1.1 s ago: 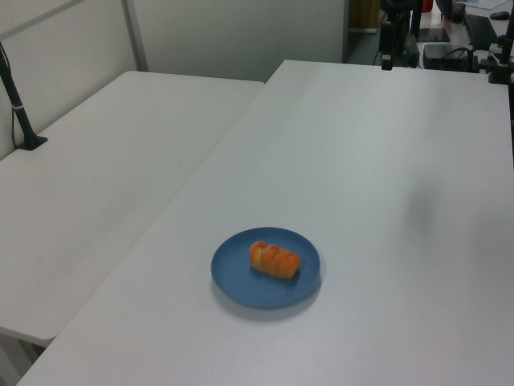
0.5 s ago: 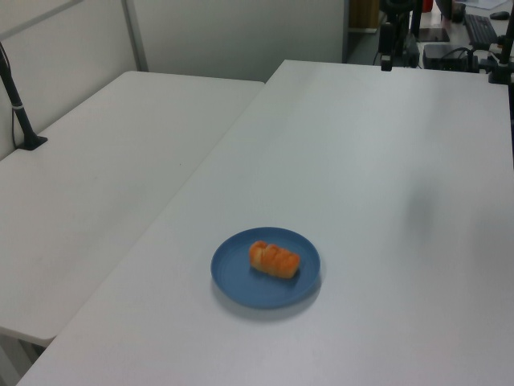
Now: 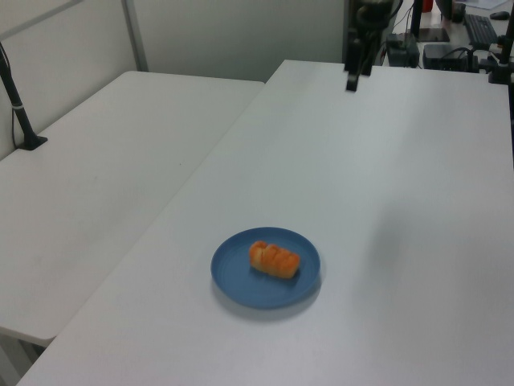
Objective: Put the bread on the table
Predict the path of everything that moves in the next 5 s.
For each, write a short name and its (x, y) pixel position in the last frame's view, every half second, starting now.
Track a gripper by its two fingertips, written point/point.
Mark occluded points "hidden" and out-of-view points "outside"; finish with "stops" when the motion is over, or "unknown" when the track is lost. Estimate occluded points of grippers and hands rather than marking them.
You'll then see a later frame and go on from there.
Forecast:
golden bread roll: (275, 260) (275, 260) (275, 260) (275, 260) (275, 260) (275, 260) (274, 259) (268, 253) (280, 207) (332, 189) (363, 184)
gripper: (365, 76)/(352, 90) (318, 146)/(299, 163) (303, 202)/(286, 224) (292, 225)/(274, 249) (290, 240)/(272, 265) (288, 246)/(272, 269) (283, 252)/(274, 266) (275, 250)/(271, 256) (287, 202)/(283, 207) (338, 184)/(336, 189) (368, 178)/(368, 183)

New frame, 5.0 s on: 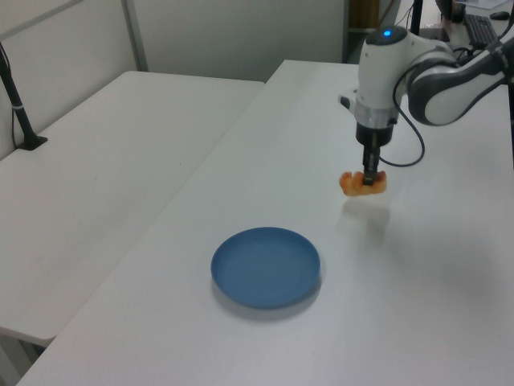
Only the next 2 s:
golden bread roll: (363, 183) (385, 204) (396, 215) stops
gripper: (368, 178)/(367, 182) (390, 198)/(391, 204) (399, 190)/(402, 211) (376, 128)/(372, 152) (391, 65)/(378, 82)

